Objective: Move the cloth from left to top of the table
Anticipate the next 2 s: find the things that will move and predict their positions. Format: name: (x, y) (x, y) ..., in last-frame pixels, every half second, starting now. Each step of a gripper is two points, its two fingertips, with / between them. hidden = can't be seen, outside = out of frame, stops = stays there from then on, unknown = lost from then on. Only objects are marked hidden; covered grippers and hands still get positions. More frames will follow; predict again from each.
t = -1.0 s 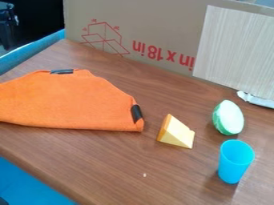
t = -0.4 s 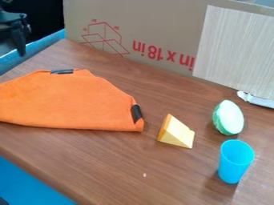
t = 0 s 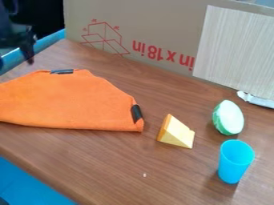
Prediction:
orange cloth: (66, 102) (66, 102) (66, 102) (66, 97) (69, 79)
black robot gripper: (0, 68)/(31, 64) (4, 97)/(29, 93) (25, 107)/(55, 103) (36, 102)/(64, 98) (43, 85)/(68, 80)

